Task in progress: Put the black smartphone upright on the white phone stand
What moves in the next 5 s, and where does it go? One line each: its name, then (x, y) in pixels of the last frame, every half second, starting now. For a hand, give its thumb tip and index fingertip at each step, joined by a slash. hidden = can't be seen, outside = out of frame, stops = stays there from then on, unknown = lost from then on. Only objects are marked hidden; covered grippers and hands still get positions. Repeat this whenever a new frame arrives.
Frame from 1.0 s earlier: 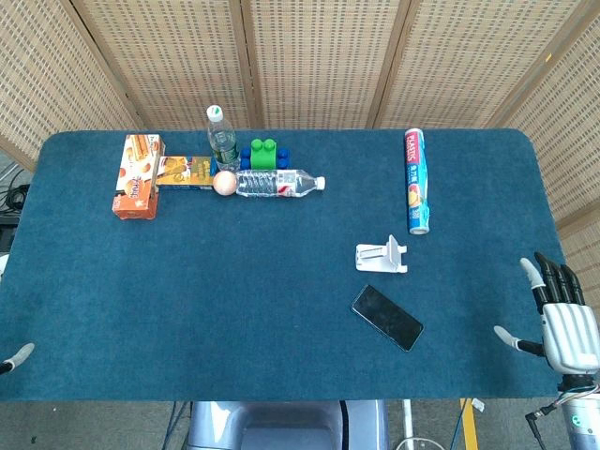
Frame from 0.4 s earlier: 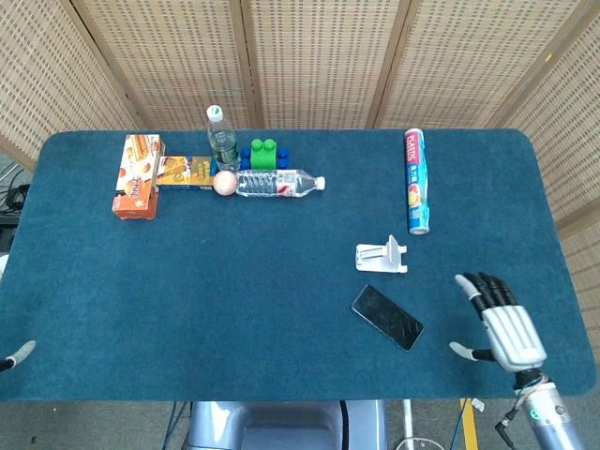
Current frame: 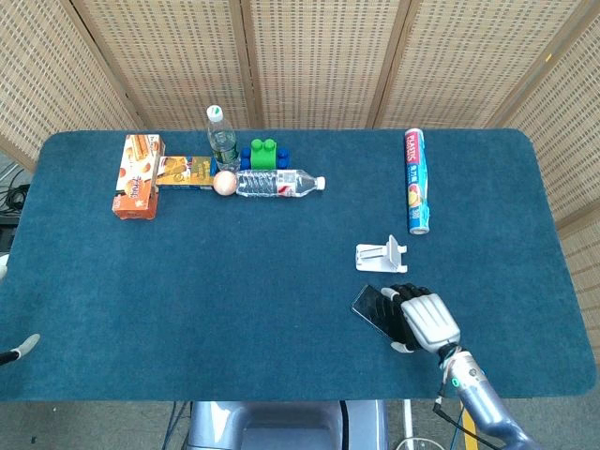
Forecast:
black smartphone: (387, 318) (387, 318) (388, 318) (390, 317) (391, 315) (383, 306) (385, 278) (401, 235) (388, 229) (376, 230) (380, 225)
left robot hand: (38, 336)/(7, 256) (30, 336)/(7, 256) (28, 336)/(7, 256) (32, 337)/(7, 256) (33, 337)/(7, 256) (35, 337)/(7, 256) (39, 336)/(9, 257) (45, 331)/(16, 262) (51, 326)/(22, 258) (51, 320)/(22, 253) (51, 317)/(22, 250)
right robot hand: (393, 345)/(382, 291) (363, 332)/(363, 280) (369, 326)/(378, 277) (377, 333)/(386, 285) (377, 329)/(387, 287) (371, 321)/(380, 278) (374, 295)/(395, 254) (391, 256)/(403, 209) (378, 251)/(385, 203) (366, 251)/(370, 205) (372, 247)/(375, 202)

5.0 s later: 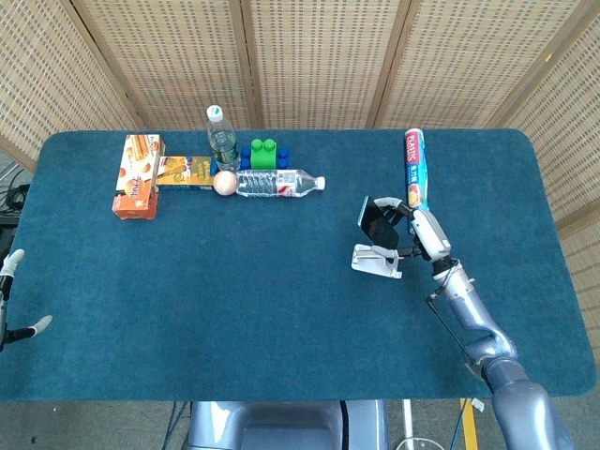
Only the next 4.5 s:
black smartphone: (380, 225) (382, 231) (384, 233) (385, 235) (383, 243) (383, 247) stops
left robot hand: (51, 317)/(22, 250) (52, 317)/(23, 250) (52, 317)/(24, 250) (53, 317)/(25, 250) (53, 317)/(26, 250) (54, 317)/(27, 250) (55, 317)/(28, 250) (54, 317)/(27, 250) (50, 320)/(21, 251) (51, 330)/(26, 260)
right robot hand: (372, 247)/(375, 202) (374, 252)/(380, 206) (375, 253)/(383, 209) (376, 256)/(384, 213) (375, 262)/(382, 219) (375, 266)/(382, 223) (377, 271)/(387, 216) (389, 271)/(403, 209) (431, 274)/(447, 207) (443, 296)/(470, 227)

